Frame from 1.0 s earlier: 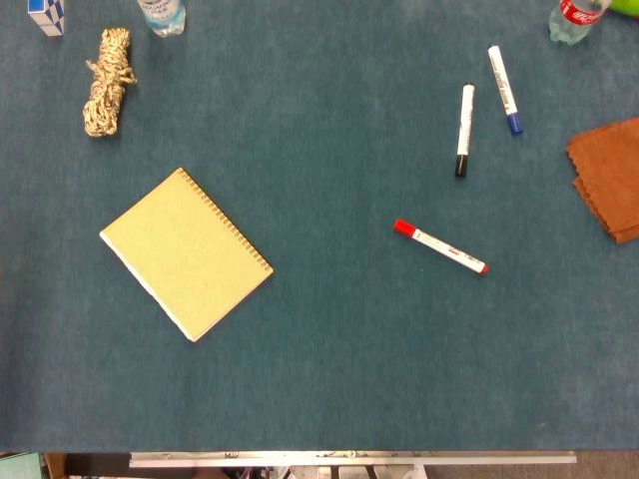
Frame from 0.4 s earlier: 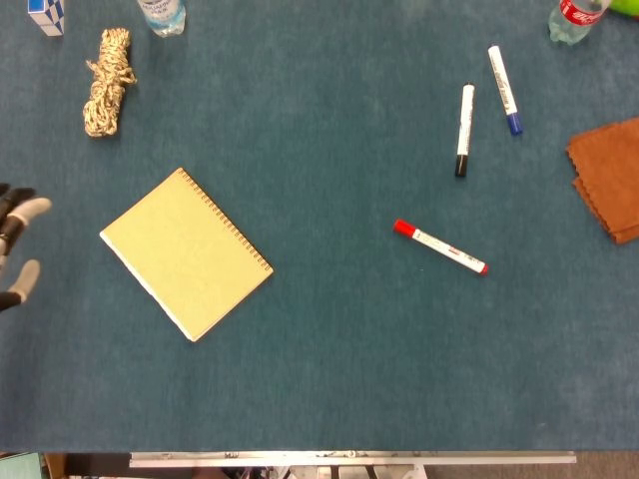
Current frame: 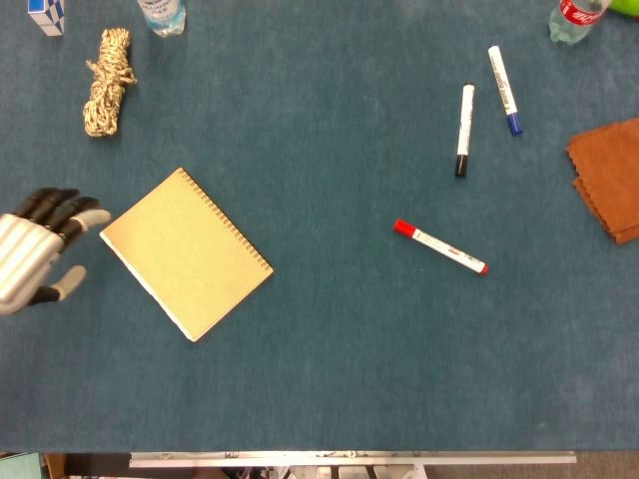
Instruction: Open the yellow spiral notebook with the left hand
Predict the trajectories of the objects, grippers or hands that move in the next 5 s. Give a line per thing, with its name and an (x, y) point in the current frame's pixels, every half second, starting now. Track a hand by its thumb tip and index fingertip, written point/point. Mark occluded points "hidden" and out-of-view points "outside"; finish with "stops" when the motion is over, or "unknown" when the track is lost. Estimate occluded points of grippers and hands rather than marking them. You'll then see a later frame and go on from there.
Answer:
yellow spiral notebook: (187, 253) (187, 253) (187, 253) (187, 253) (197, 249) (224, 239) (250, 229) (234, 236) (160, 261) (163, 272) (182, 274)
left robot hand: (82, 268)/(108, 216) (132, 285)/(170, 233) (130, 281)/(172, 236) (128, 278)/(169, 232) (146, 272)/(186, 227) (177, 269)/(203, 226) (215, 255)/(233, 238) (196, 253)/(210, 244) (126, 251)/(139, 246) (167, 249)/(179, 245) (221, 238)/(232, 234)

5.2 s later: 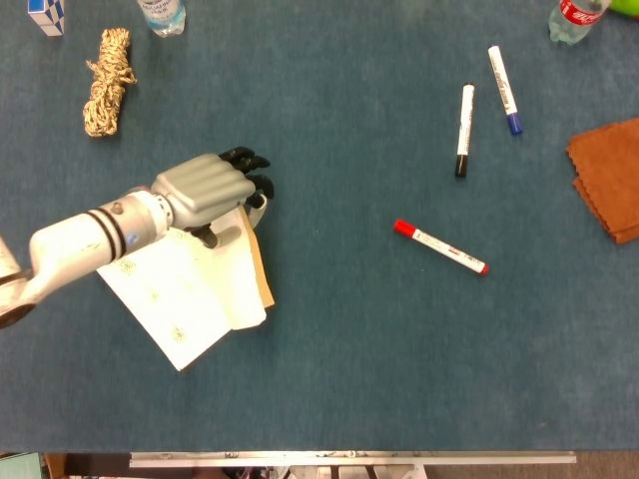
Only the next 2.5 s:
yellow spiral notebook: (188, 274) (200, 268) (207, 270) (213, 270) stops
left robot hand: (238, 232)/(249, 228) (267, 223)/(277, 220) (288, 234)/(313, 205) (288, 235)/(326, 177) (185, 217)/(211, 144) (48, 243)/(39, 163)

